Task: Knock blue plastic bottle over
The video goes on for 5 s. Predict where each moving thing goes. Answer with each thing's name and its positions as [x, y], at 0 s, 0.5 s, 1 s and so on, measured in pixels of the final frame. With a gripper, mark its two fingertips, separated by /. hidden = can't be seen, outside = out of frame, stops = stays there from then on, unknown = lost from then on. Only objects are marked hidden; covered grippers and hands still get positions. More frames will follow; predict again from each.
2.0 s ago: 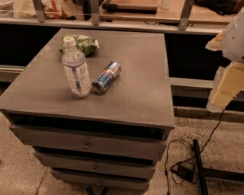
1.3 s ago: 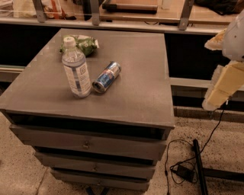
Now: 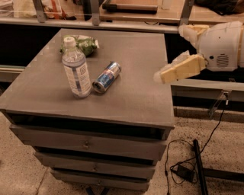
clear plastic bottle with blue and white label: [76, 70] [76, 70] [76, 70] [76, 70] [76, 70] [76, 70] [76, 70] [76, 69] [76, 68] [79, 61] [79, 45]
robot gripper: [156, 78]/[181, 29] [152, 81]/[179, 32] [130, 85]/[160, 38] [104, 85]/[130, 40] [83, 87]/[107, 45] [70, 88]/[91, 46] [63, 87]/[81, 46] [64, 84]/[79, 50] [66, 76]/[75, 59] [69, 68]/[78, 52] [70, 54]/[77, 37]

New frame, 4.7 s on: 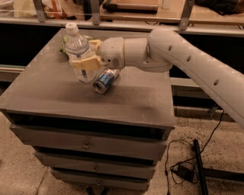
clear plastic bottle with blue and white label: [80, 55] [78, 40] [77, 39] [75, 46] [73, 54] [71, 61] [70, 68] [69, 73] [71, 76] [73, 78] [71, 84]
robot gripper: [71, 63]/[79, 47] [70, 50]/[76, 31] [72, 51]/[72, 31] [74, 59]/[67, 39] [76, 67]/[63, 46] [76, 73]/[61, 53] [75, 79]/[58, 60] [75, 85]/[57, 66] [77, 88]/[59, 69] [79, 91]/[61, 71] [91, 96]/[55, 63]

